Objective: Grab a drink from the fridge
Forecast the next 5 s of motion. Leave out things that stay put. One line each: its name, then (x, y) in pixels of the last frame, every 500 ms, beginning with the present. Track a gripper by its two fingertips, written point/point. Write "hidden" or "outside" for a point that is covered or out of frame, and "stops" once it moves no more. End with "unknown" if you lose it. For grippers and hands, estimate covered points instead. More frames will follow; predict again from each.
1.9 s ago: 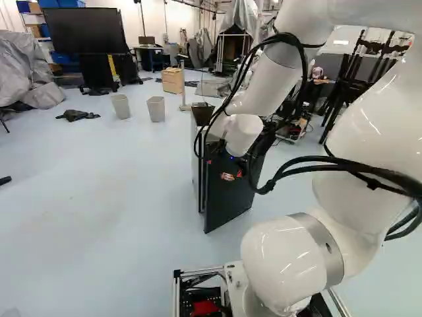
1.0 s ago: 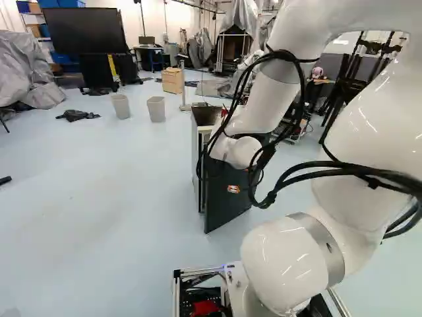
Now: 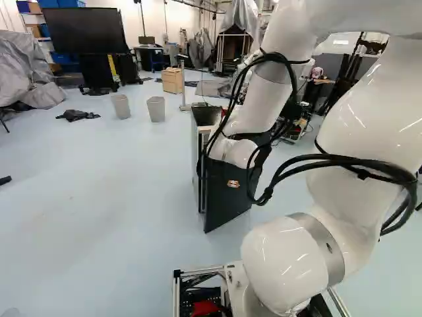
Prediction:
black mini fridge door: (233, 180) (233, 178) (232, 176) (231, 174) (230, 172) stops
robot's right gripper: (219, 152)/(246, 159) (219, 150)/(245, 157) (218, 147)/(243, 154) (217, 144)/(241, 151) (216, 141)/(240, 148) (216, 139)/(239, 146) (216, 142)/(240, 148) (215, 138)/(240, 144) (208, 126)/(234, 129) (208, 122)/(234, 124) (212, 125)/(236, 127)

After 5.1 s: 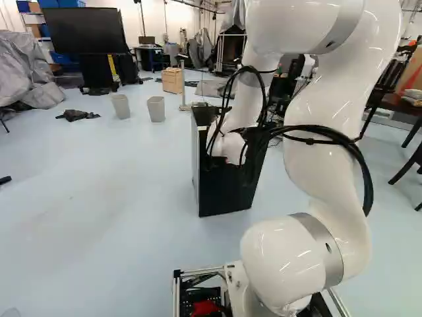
robot's right gripper: (212, 125)/(236, 126) (211, 120)/(234, 121) (212, 116)/(234, 117) (211, 113)/(233, 115) (214, 112)/(229, 113) (217, 110)/(226, 110) (218, 104)/(227, 104) (218, 101)/(227, 102) (219, 102)/(227, 103) (220, 105)/(229, 105) (222, 112)/(231, 113)

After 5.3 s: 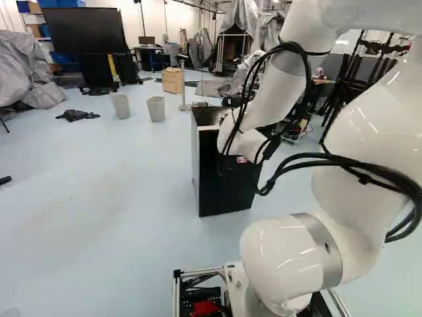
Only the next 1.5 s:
red drink can: hidden (229, 132) (232, 140) (233, 142)
robot's right gripper: (223, 120)/(233, 120) (225, 131)/(235, 131) (226, 139)/(237, 139) (226, 141)/(237, 141)

